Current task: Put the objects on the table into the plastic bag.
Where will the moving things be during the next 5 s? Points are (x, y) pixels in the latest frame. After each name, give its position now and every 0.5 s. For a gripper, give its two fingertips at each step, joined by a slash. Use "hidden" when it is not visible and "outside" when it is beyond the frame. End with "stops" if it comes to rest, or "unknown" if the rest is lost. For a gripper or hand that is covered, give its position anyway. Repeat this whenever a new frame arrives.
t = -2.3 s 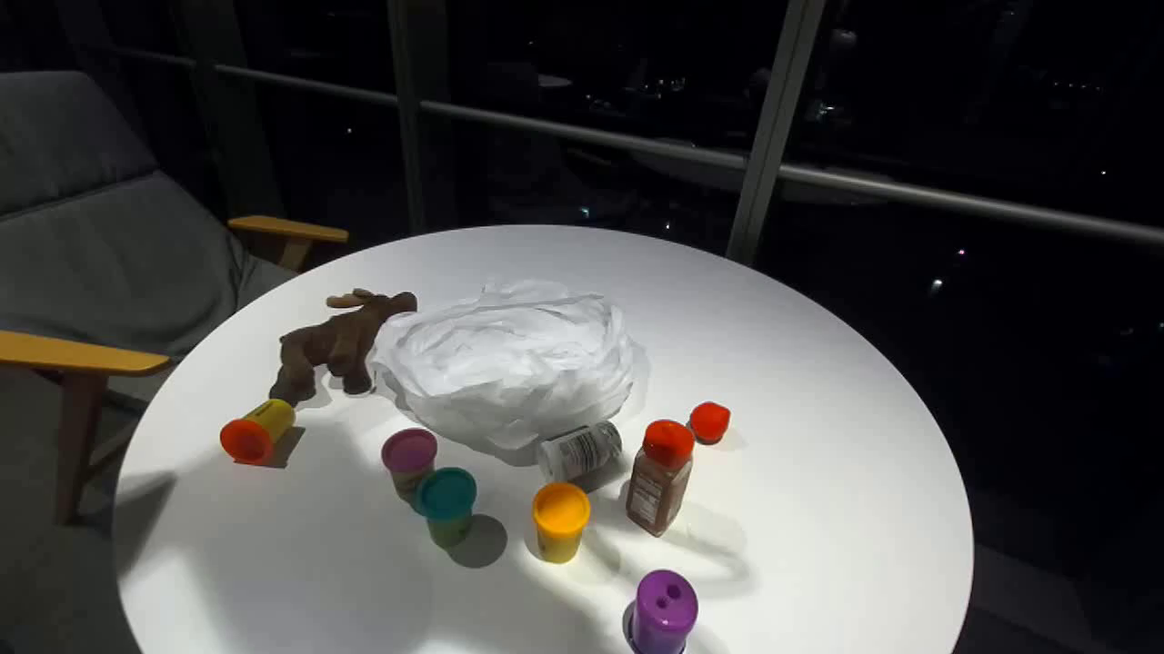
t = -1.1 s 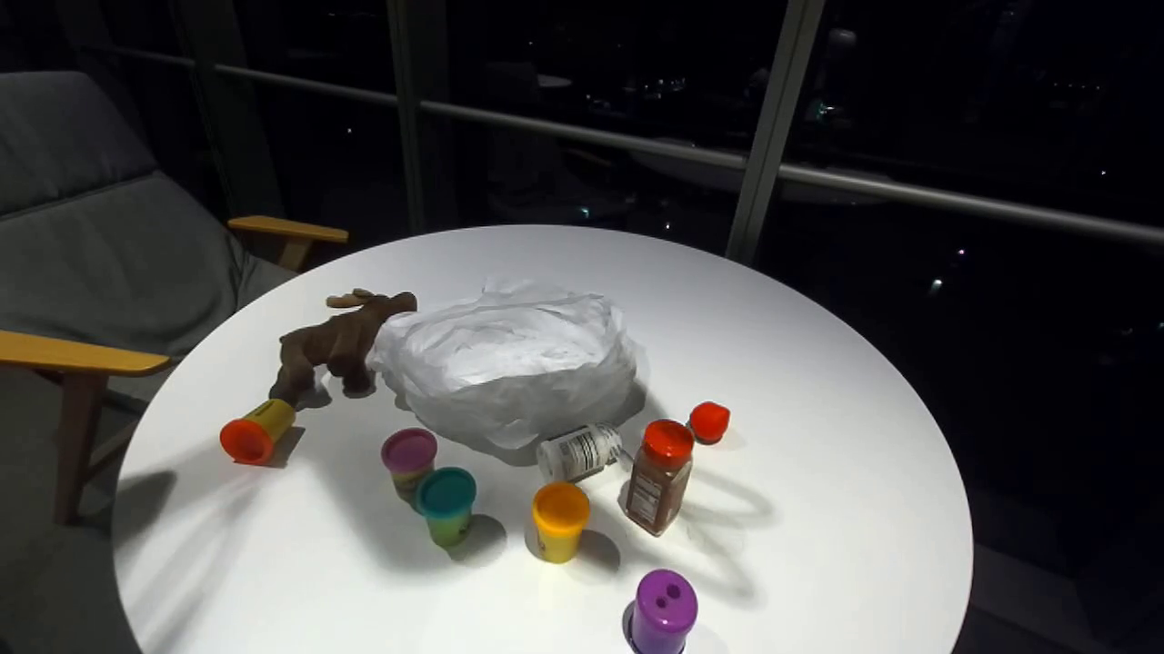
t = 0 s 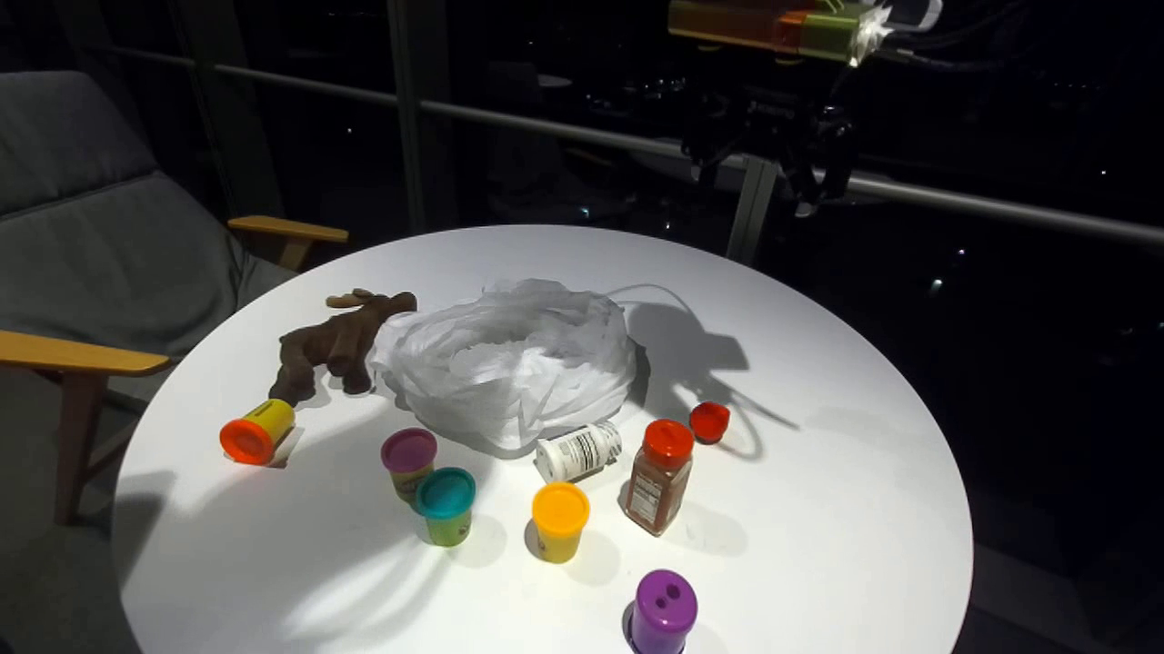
small red toy fruit: (709, 421) (709, 421) (709, 421) (709, 421) (709, 421) (709, 421) (709, 421) (713, 424) (715, 434) (708, 412) (668, 355)
gripper: (787, 240)/(707, 210) (786, 307)/(714, 274) (785, 302)/(713, 270) (772, 332)/(704, 298) (741, 399)/(680, 359) (752, 429)/(693, 386) (749, 443)/(691, 399) (740, 441)/(696, 408) (733, 446)/(704, 425) (742, 431)/(712, 411) (662, 367)/(636, 357)

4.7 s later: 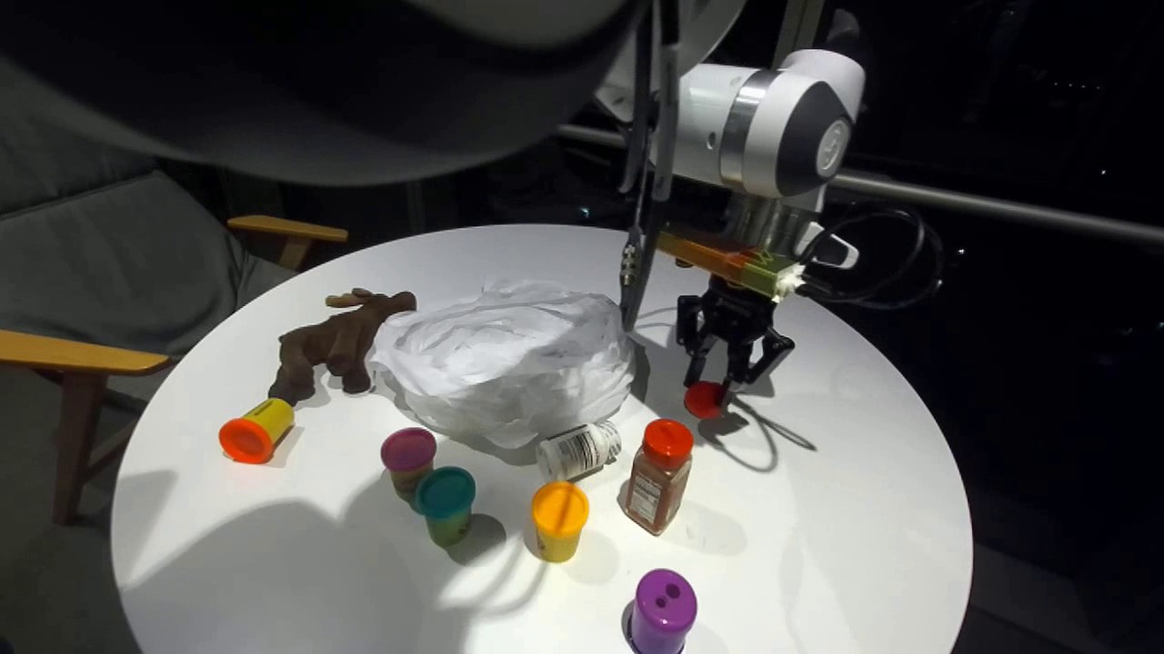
small red toy fruit: (706, 400) (650, 333) (605, 294) (576, 299) (551, 313) (538, 336) (535, 345) stops
gripper: (724, 411)/(695, 393) (642, 338)/(619, 331) (623, 272)/(601, 268) (581, 283)/(556, 281) (573, 312)/(545, 309) (547, 347)/(517, 343) (565, 328)/(508, 320) (575, 311)/(522, 293) (610, 364)/(560, 326) (682, 449)/(617, 385) (688, 468)/(618, 400)

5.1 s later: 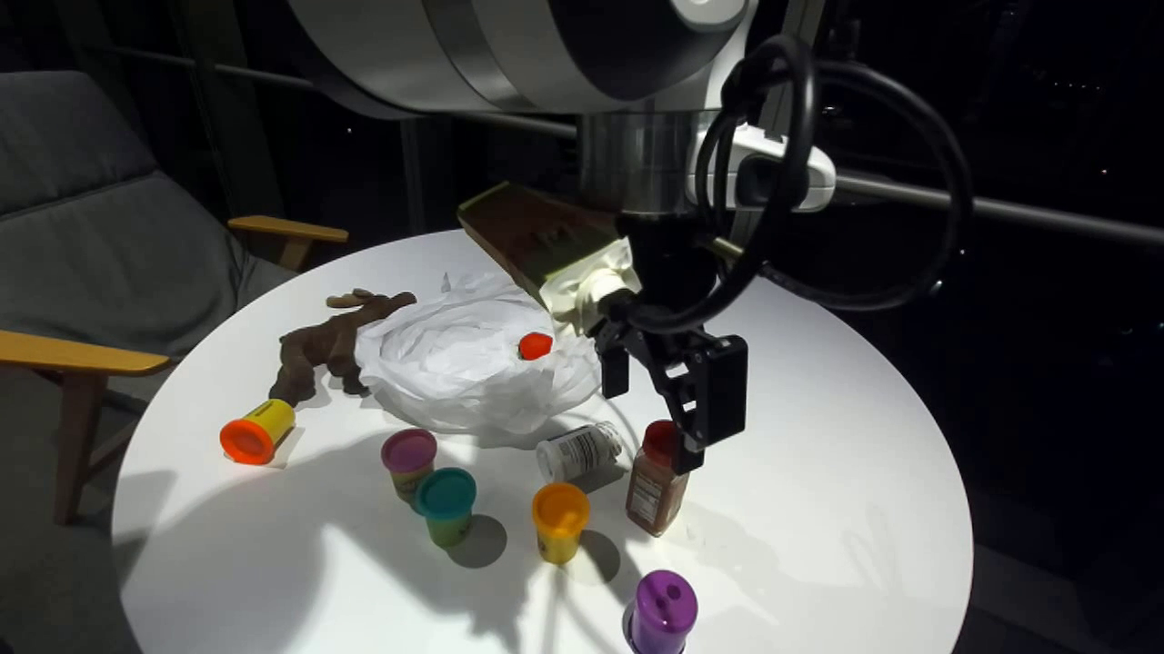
spice jar with red lid: (660, 478) (660, 478) (660, 478) (660, 478) (660, 478) (660, 478) (660, 478) (669, 473) (668, 420) (595, 259) (510, 213)
gripper: (688, 467)/(619, 400) (728, 464)/(649, 405) (702, 434)/(620, 393) (703, 449)/(627, 404) (721, 455)/(643, 407) (715, 477)/(636, 429) (701, 492)/(628, 446) (684, 494)/(642, 467) (712, 448)/(663, 422) (626, 244)/(577, 246) (525, 187)/(485, 192)

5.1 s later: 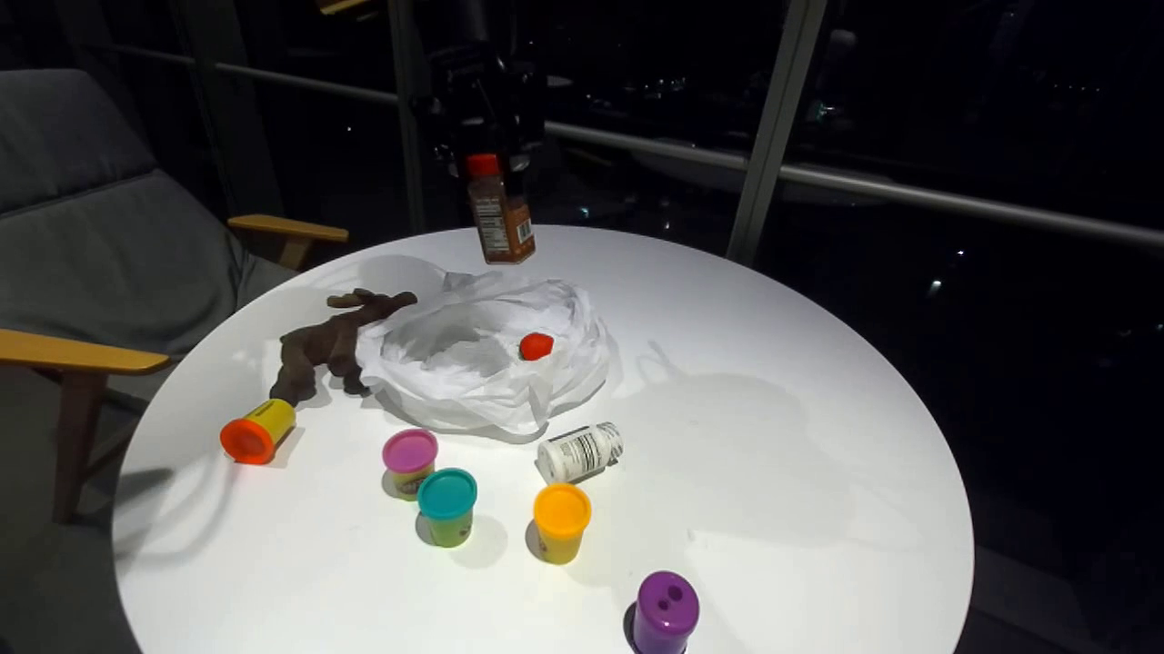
spice jar with red lid: (498, 211) (522, 309) (532, 324) (540, 332) (548, 336) stops
gripper: (518, 197)/(479, 201) (538, 305)/(504, 305) (584, 323)/(551, 320) (579, 335)/(544, 330) (560, 341)/(525, 337) (580, 336)/(545, 332) (572, 345)/(537, 341) (580, 354)/(525, 346) (609, 318)/(554, 304) (628, 296)/(569, 283) (619, 307)/(550, 294)

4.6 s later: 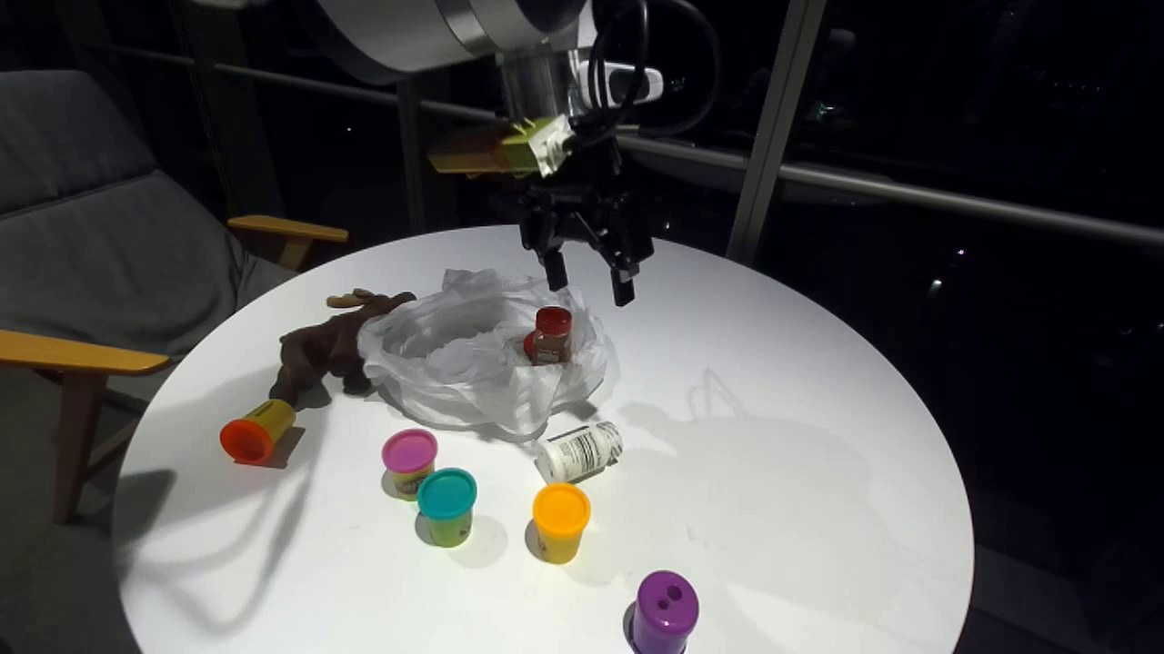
white pill bottle: (580, 451) (580, 451) (580, 451) (580, 451) (580, 451) (580, 451) (581, 456) (575, 445) (538, 362) (471, 342) (447, 339)
gripper: (626, 302)/(563, 290) (617, 308)/(549, 295) (617, 309)/(549, 296) (611, 349)/(542, 331) (613, 403)/(548, 375) (626, 452)/(560, 419) (611, 474)/(556, 443) (611, 479)/(576, 458) (572, 377)/(533, 364) (461, 338)/(423, 333) (472, 334)/(438, 332)

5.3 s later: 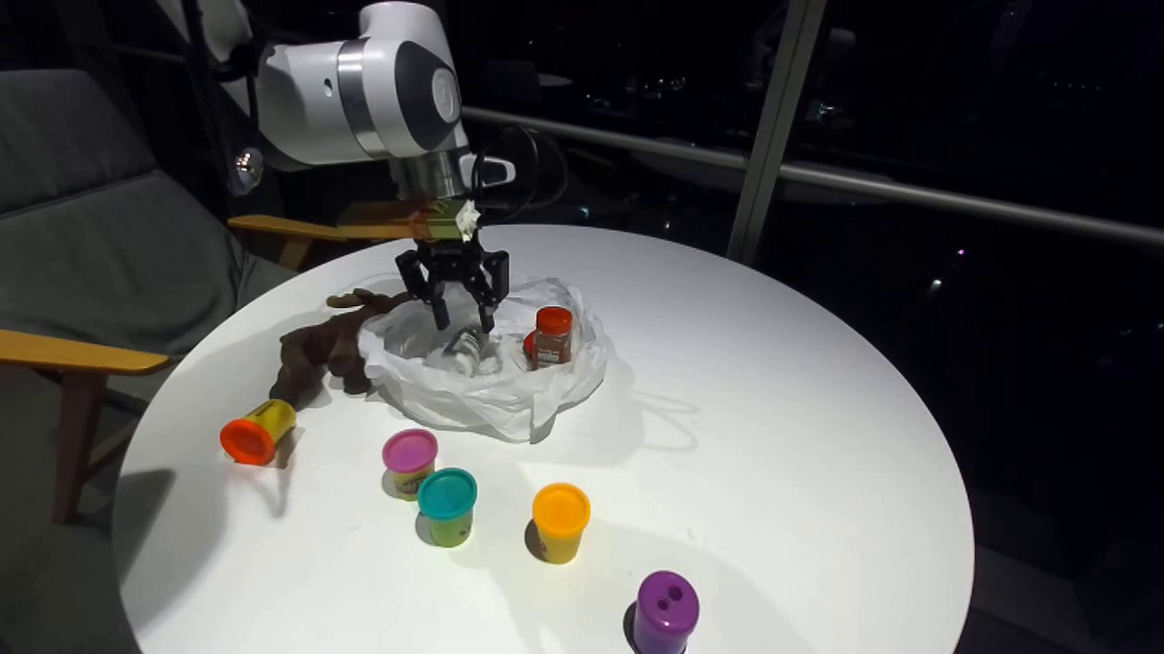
yellow dough tub with yellow-orange lid: (560, 521) (560, 521) (560, 521) (560, 521) (560, 521) (560, 521) (560, 522) (560, 524) (571, 507) (497, 365) (455, 340)
gripper: (488, 330)/(447, 328) (520, 314)/(456, 311) (583, 378)/(498, 364) (626, 497)/(534, 465) (590, 527)/(506, 495) (626, 524)/(543, 489) (621, 546)/(535, 509) (595, 554)/(531, 526) (593, 534)/(548, 516) (517, 376)/(474, 372) (474, 350)/(437, 349)

